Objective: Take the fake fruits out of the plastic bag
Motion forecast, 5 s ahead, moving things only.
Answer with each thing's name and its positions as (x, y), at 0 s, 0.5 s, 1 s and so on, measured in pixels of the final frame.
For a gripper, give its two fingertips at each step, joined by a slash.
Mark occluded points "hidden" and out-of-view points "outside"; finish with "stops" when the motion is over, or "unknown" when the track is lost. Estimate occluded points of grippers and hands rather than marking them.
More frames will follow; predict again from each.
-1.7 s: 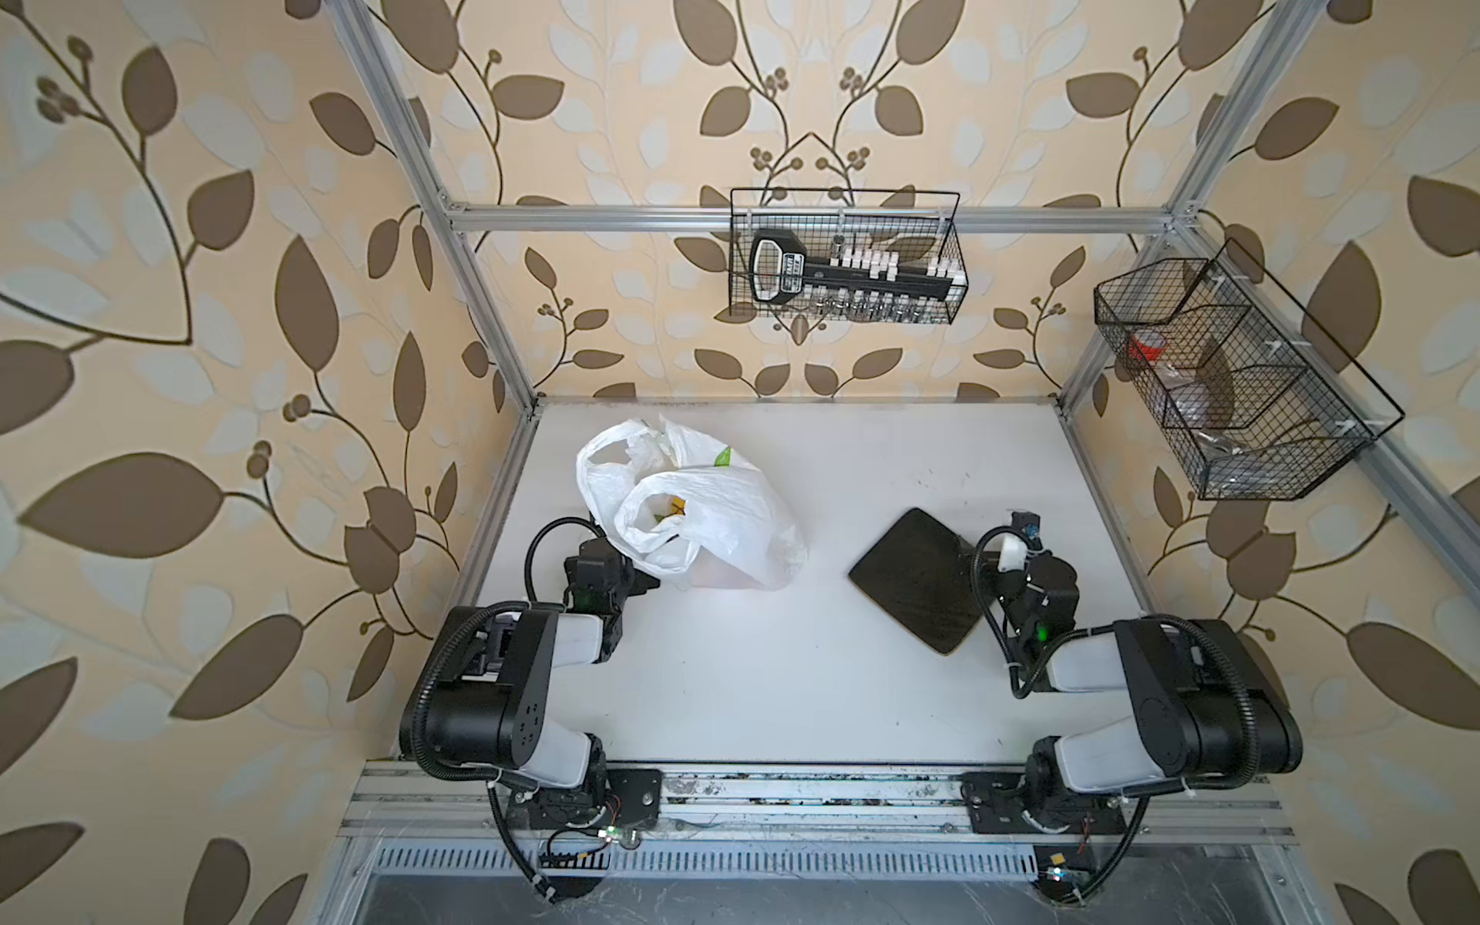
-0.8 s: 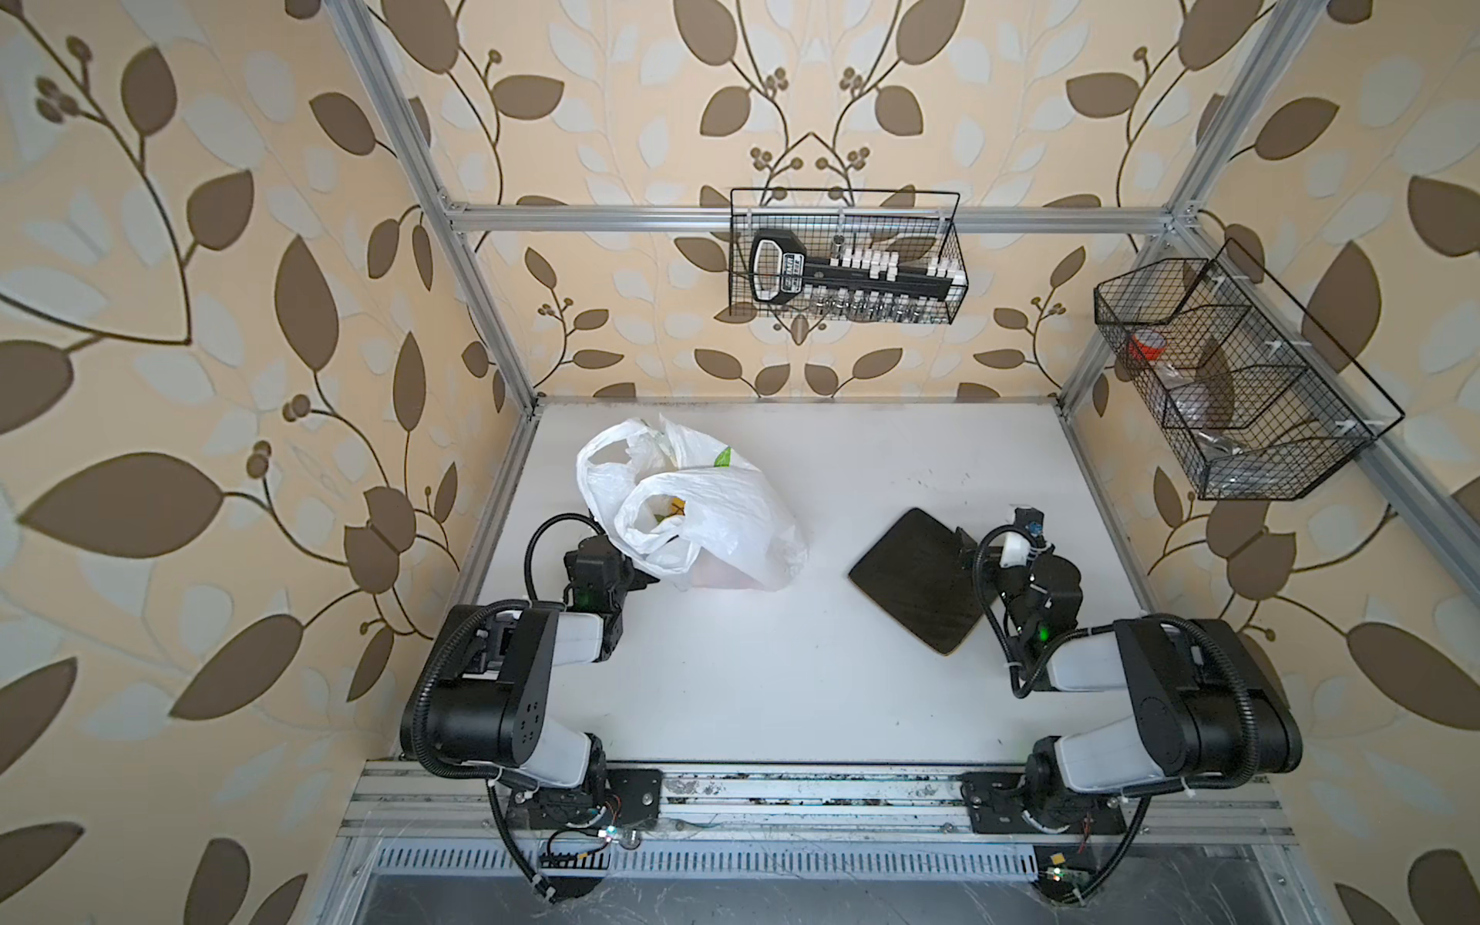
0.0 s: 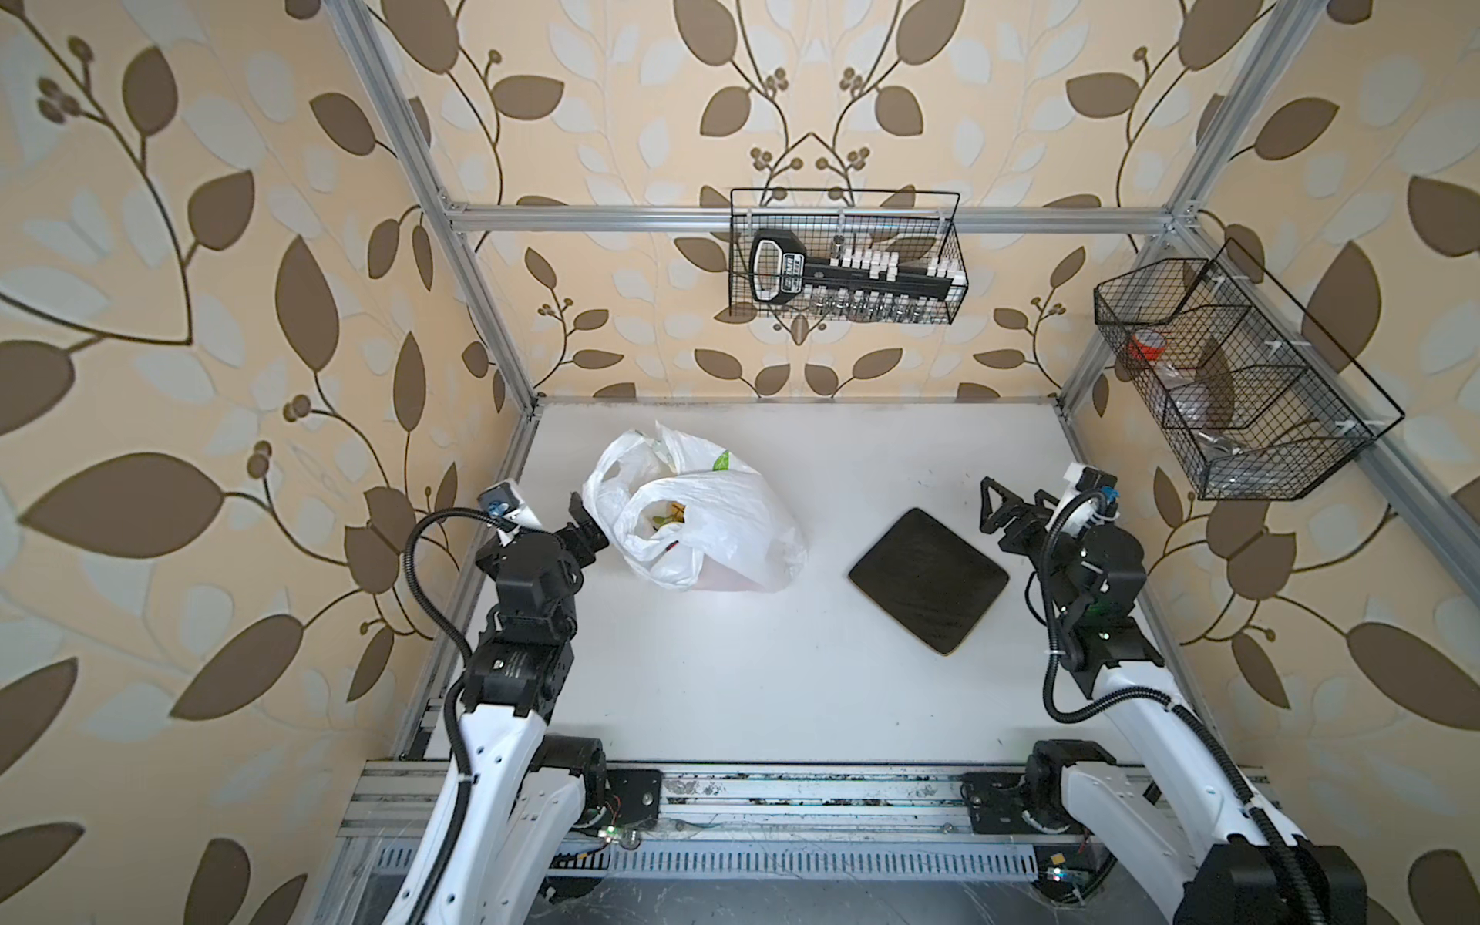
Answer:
white plastic bag: (694, 511) (692, 507) (690, 503) (708, 484) (731, 462) (733, 451) (746, 492) (749, 504) (745, 514) (737, 536) (734, 541)
yellow fake lemon with leaves: (668, 513) hidden hidden hidden hidden (698, 467) (717, 499) (721, 506) (712, 522) hidden hidden
robot's left gripper: (511, 528)/(576, 498) (486, 504)/(564, 474) (542, 492)/(613, 474) (614, 465)/(625, 463) (633, 408)/(634, 407) (660, 412)/(661, 411) (689, 498)/(691, 498) (701, 507)/(702, 507) (673, 539)/(675, 538) (670, 594)/(672, 593) (668, 596)/(670, 595)
robot's right gripper: (982, 482)/(1030, 493) (752, 530)/(793, 485) (626, 573)/(648, 518) (687, 514)/(688, 513) (800, 352)/(800, 353) (807, 372)/(807, 372) (876, 454)/(912, 460) (809, 544)/(829, 513) (725, 521)/(751, 504) (726, 517)/(763, 507) (719, 541)/(759, 532)

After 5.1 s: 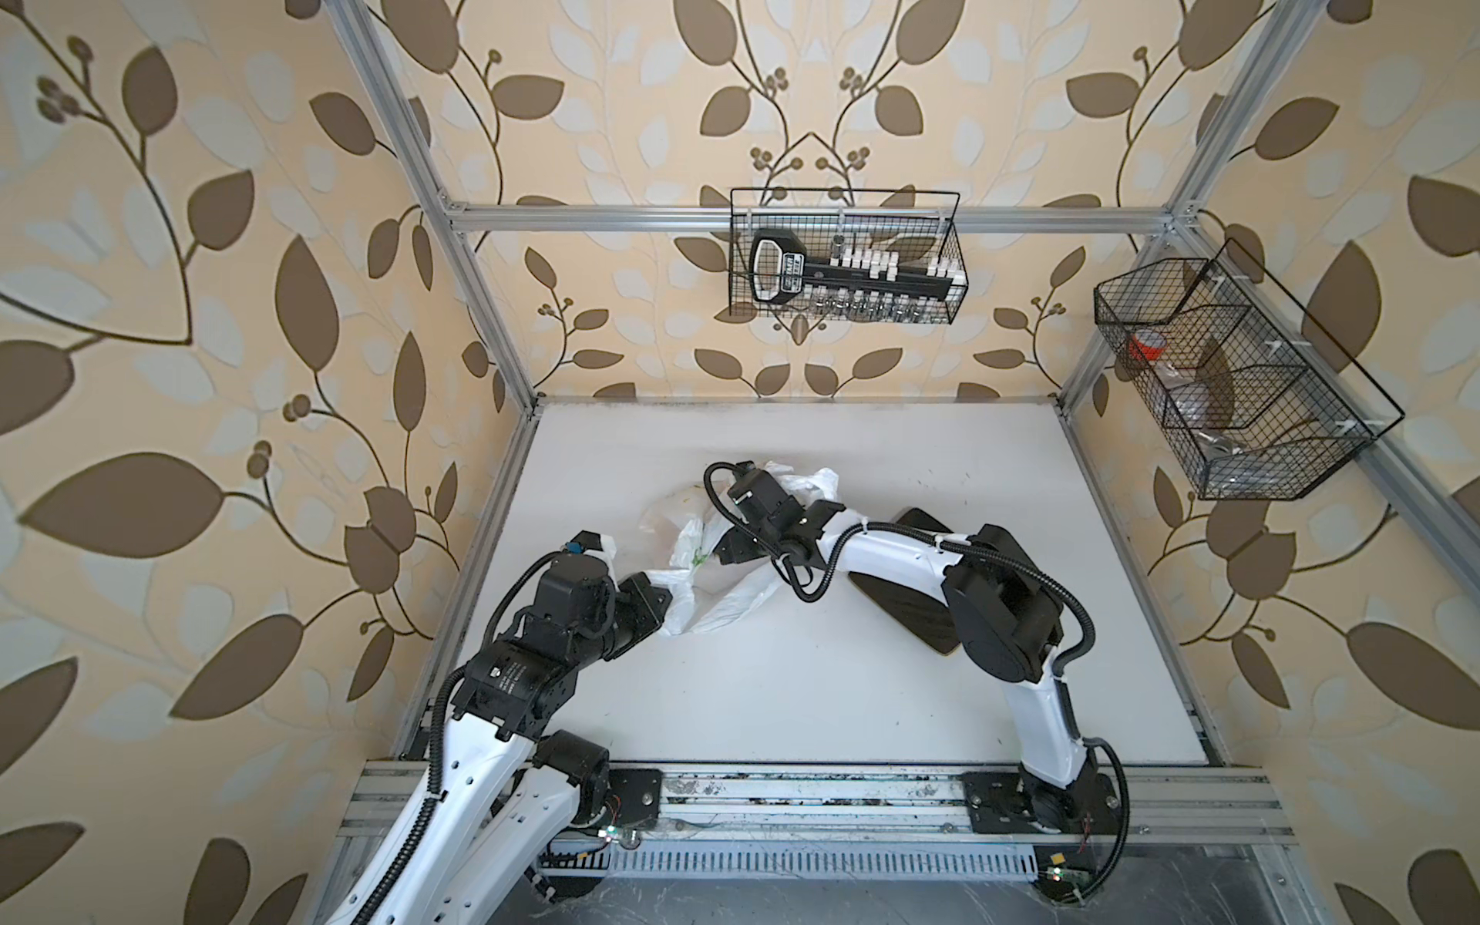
red fake strawberry: hidden hidden hidden hidden hidden (760, 570) (880, 577) (894, 583) hidden hidden hidden
robot's left gripper: (667, 595)/(669, 594) (669, 595)/(670, 594) (672, 592)/(673, 591) (665, 587)/(667, 586) (659, 582)/(661, 580) (663, 572)/(664, 571) (663, 577)/(665, 575) (662, 582)/(663, 580) (661, 581)/(663, 580) (645, 596)/(672, 574) (623, 570)/(683, 549)
robot's right gripper: (716, 542)/(757, 532) (703, 546)/(746, 530) (686, 531)/(728, 515) (700, 537)/(724, 526) (709, 552)/(731, 536) (738, 578)/(757, 557) (876, 579)/(904, 580) (869, 575)/(908, 580) (837, 550)/(887, 540) (749, 538)/(769, 520) (738, 519)/(739, 519)

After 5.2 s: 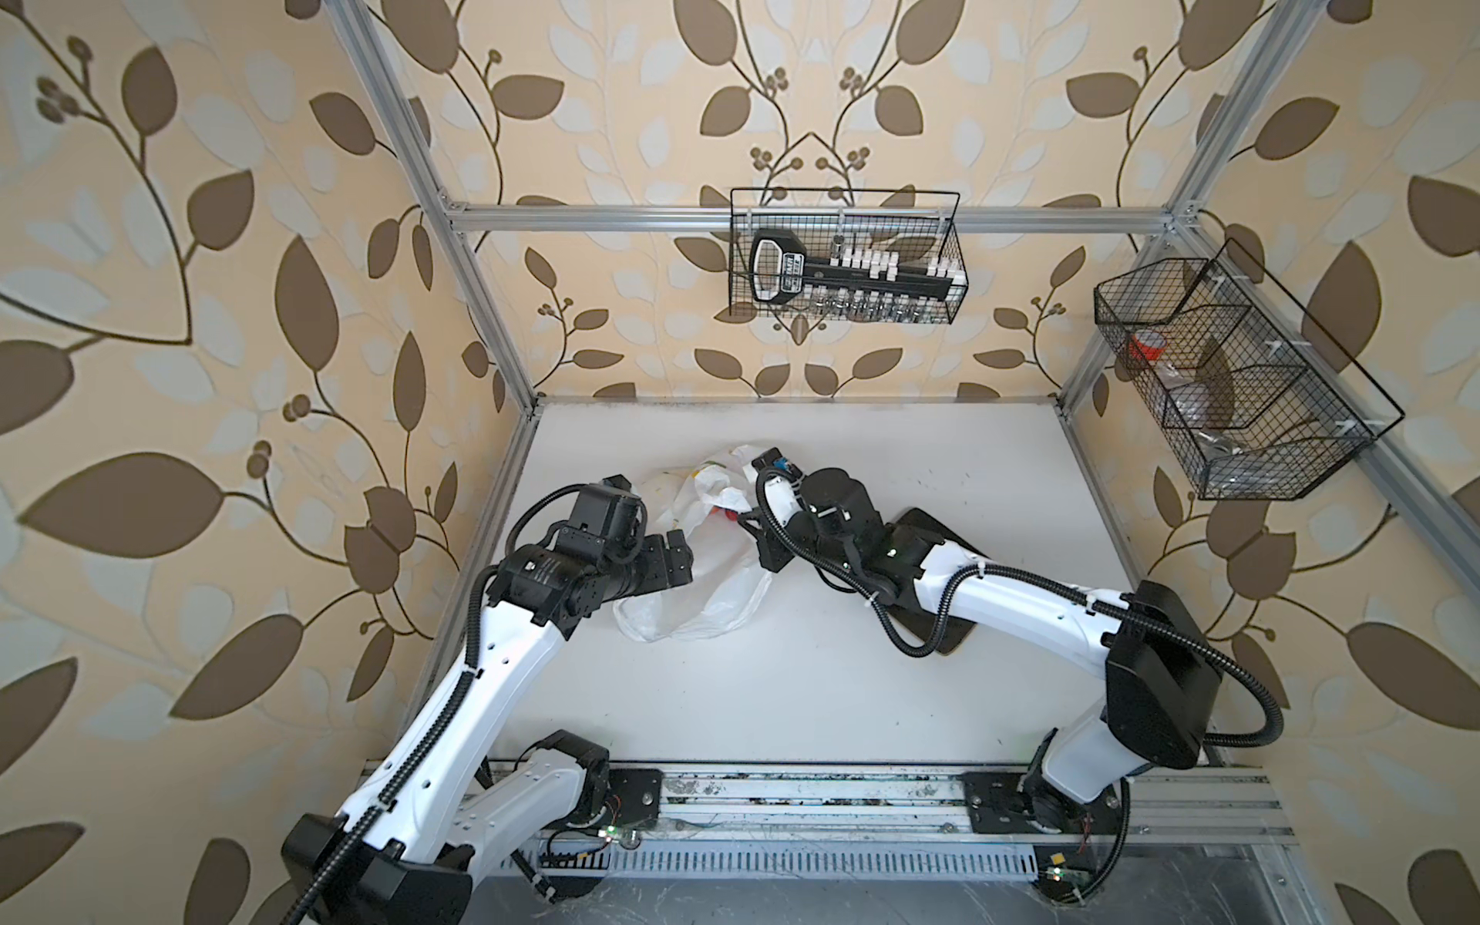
red-orange fake strawberry: hidden hidden hidden hidden hidden hidden hidden (683, 556) (740, 572) (872, 585) hidden
robot's left gripper: (629, 571)/(689, 557) (653, 562)/(662, 562) (680, 562)/(682, 561) (681, 557)/(683, 556) (673, 571)/(675, 570) (670, 572)/(672, 572) (669, 572)/(670, 571) (655, 573)/(656, 572) (659, 564)/(661, 563) stops
robot's right gripper: (739, 519)/(739, 519) (779, 480)/(780, 480) (803, 483)/(840, 474) (737, 569)/(752, 551) (686, 535)/(716, 523) (654, 540)/(693, 534) (636, 553)/(664, 548) (671, 554)/(696, 545) (724, 582)/(748, 568) (867, 590)/(894, 588) (909, 545)/(935, 553)

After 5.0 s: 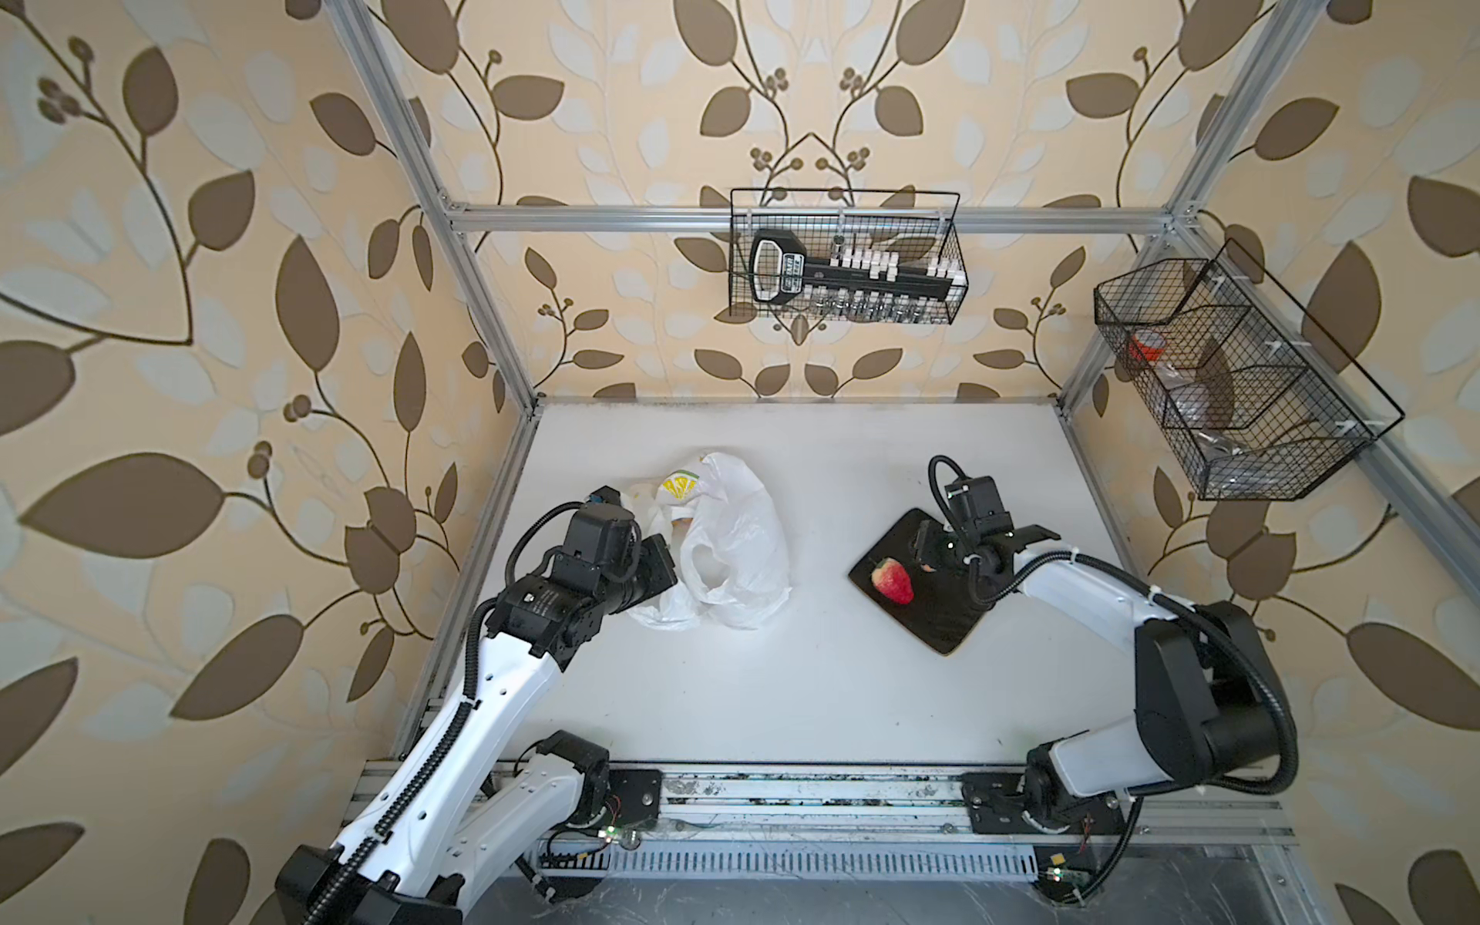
white plastic bag: (705, 541) (705, 541) (705, 541) (705, 541) (713, 538) (730, 533) stops
robot's left gripper: (669, 561)/(670, 560) (669, 563)/(671, 562) (669, 563)/(671, 562) (668, 566)/(670, 565) (665, 569)/(667, 568) (668, 569)/(669, 568) (704, 575)/(706, 575) (702, 574)/(704, 573) (637, 570)/(692, 551) (594, 531)/(639, 486) (630, 526)/(646, 496)
robot's right gripper: (911, 546)/(937, 555) (897, 542)/(939, 554) (835, 532)/(876, 518) (705, 608)/(727, 563) (708, 594)/(718, 571) (825, 485)/(826, 485) (838, 507)/(870, 513) (771, 556)/(790, 542) (736, 542)/(755, 539) stops

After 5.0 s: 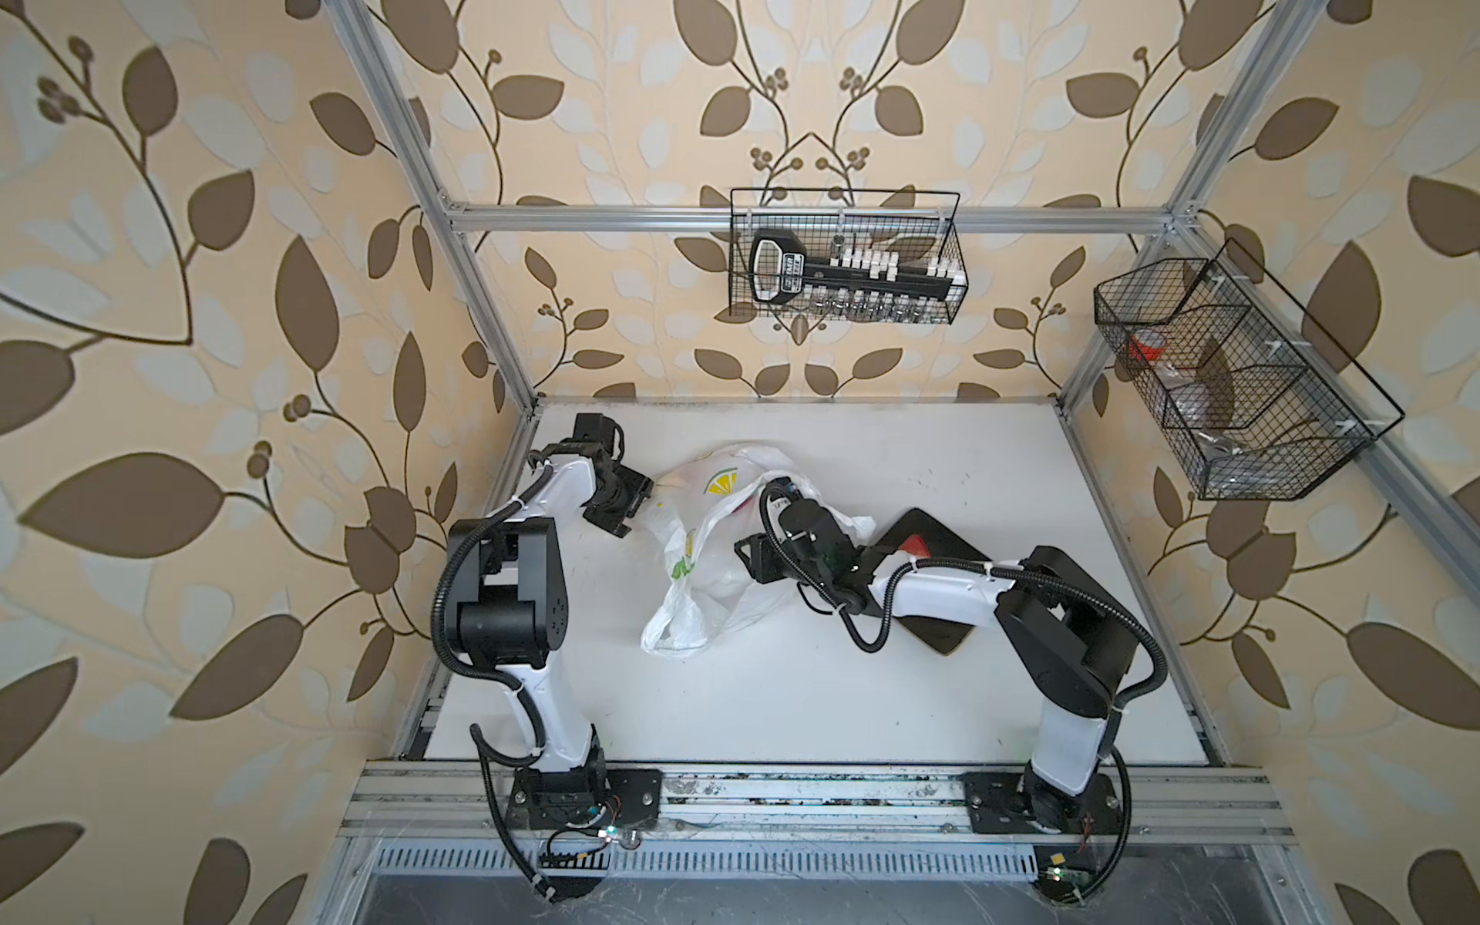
white plastic bag: (733, 536) (728, 534) (730, 556) (727, 565) (718, 556) (715, 553) (710, 536) (703, 523) stops
robot's left gripper: (630, 526)/(646, 496) (662, 471)/(663, 470) (672, 472)/(679, 466) (632, 482)/(687, 456) (729, 603)/(790, 629) (756, 648)/(804, 681) (749, 619)/(752, 620) (733, 598)/(735, 598) (744, 593)/(747, 593) (726, 593)/(728, 593) (723, 596)/(726, 596)
robot's right gripper: (736, 548)/(757, 543) (752, 545)/(774, 541) (764, 542)/(787, 539) (760, 549)/(787, 545) (741, 547)/(765, 546) (737, 547)/(761, 547) (746, 546)/(774, 548) (751, 551)/(787, 564) (756, 545)/(788, 561) (774, 548)/(782, 551) (771, 538)/(778, 539)

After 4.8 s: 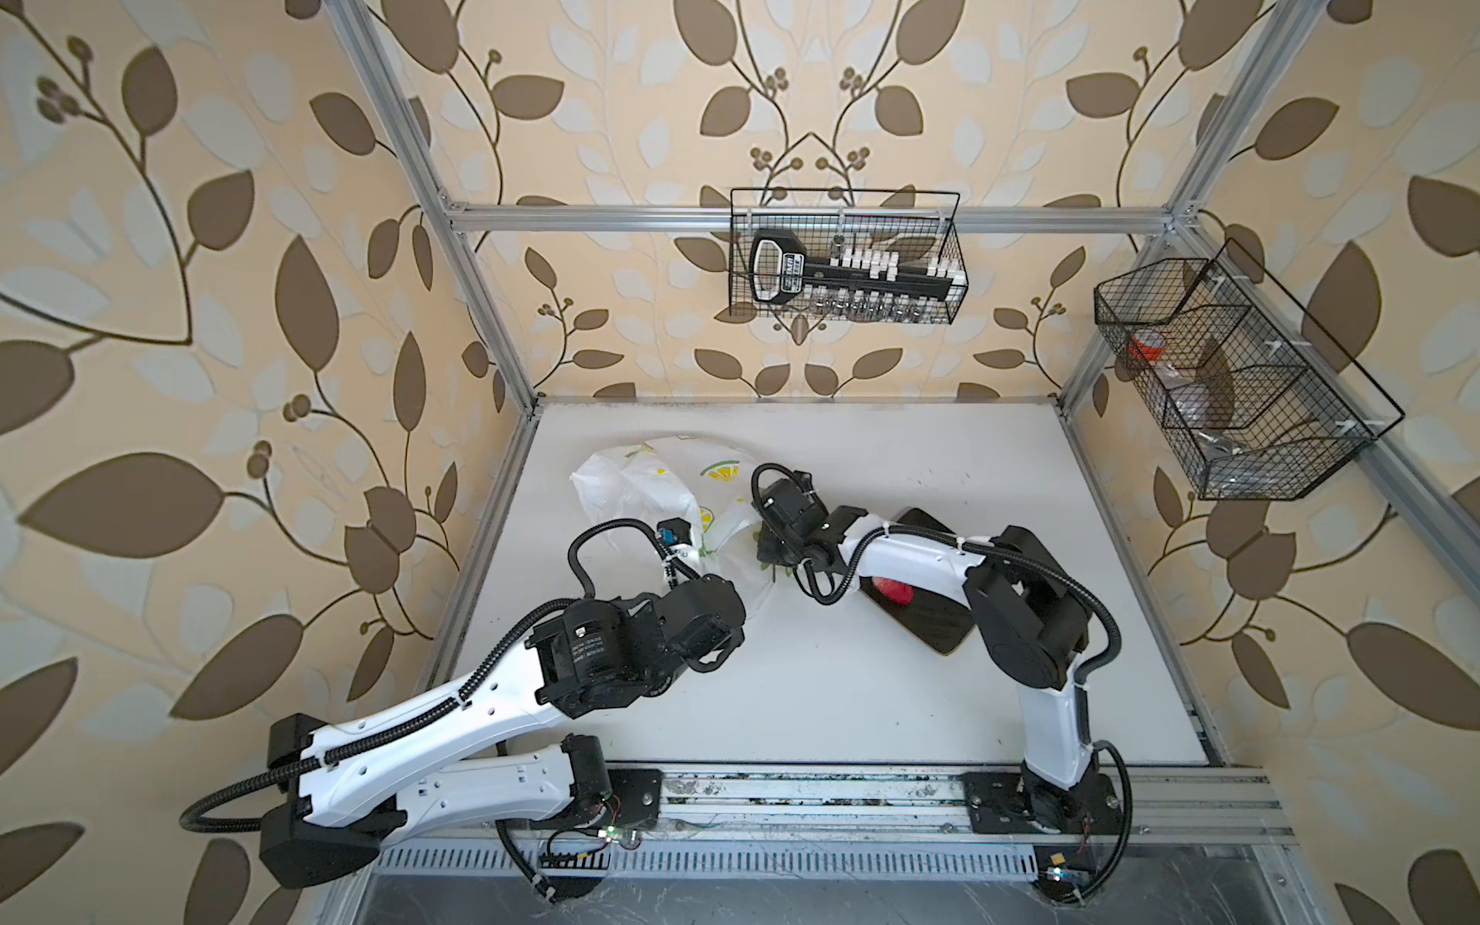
yellow fake lemon with leaves: hidden (789, 539) (894, 575) (938, 600) hidden hidden (948, 604) (948, 604) (948, 604) (948, 604) hidden
robot's left gripper: (724, 595)/(726, 595) (725, 592)/(727, 591) (727, 585)/(729, 584) (731, 592)/(733, 592) (714, 591)/(717, 591) (708, 580)/(710, 580) (696, 573)/(698, 573) (732, 589)/(735, 589) (736, 582)/(738, 582) stops
robot's right gripper: (772, 545)/(778, 546) (783, 560)/(789, 560) (887, 607)/(892, 607) (925, 614)/(939, 619) (910, 566)/(949, 572) (770, 580)/(805, 560) (818, 514)/(818, 514) (801, 518)/(831, 510) (748, 579)/(773, 567) (707, 523)/(736, 536) (699, 507)/(726, 528)

